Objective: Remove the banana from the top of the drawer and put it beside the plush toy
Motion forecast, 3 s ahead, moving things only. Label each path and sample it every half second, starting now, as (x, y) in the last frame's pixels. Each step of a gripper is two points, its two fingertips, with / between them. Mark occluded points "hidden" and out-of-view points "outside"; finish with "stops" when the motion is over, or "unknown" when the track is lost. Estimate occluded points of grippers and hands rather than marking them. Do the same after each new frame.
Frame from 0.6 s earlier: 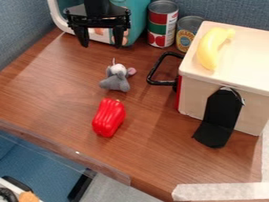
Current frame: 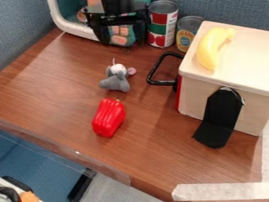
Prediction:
yellow toy banana: (211, 46) (211, 46) (211, 46) (213, 44) (181, 34) (114, 41) (59, 67)
black robot gripper: (106, 45)/(141, 45) (151, 37)/(190, 39) (181, 42)/(222, 47) (190, 53)/(224, 58) (163, 47)/(191, 49) (99, 56)/(123, 54) (47, 83)/(66, 80)

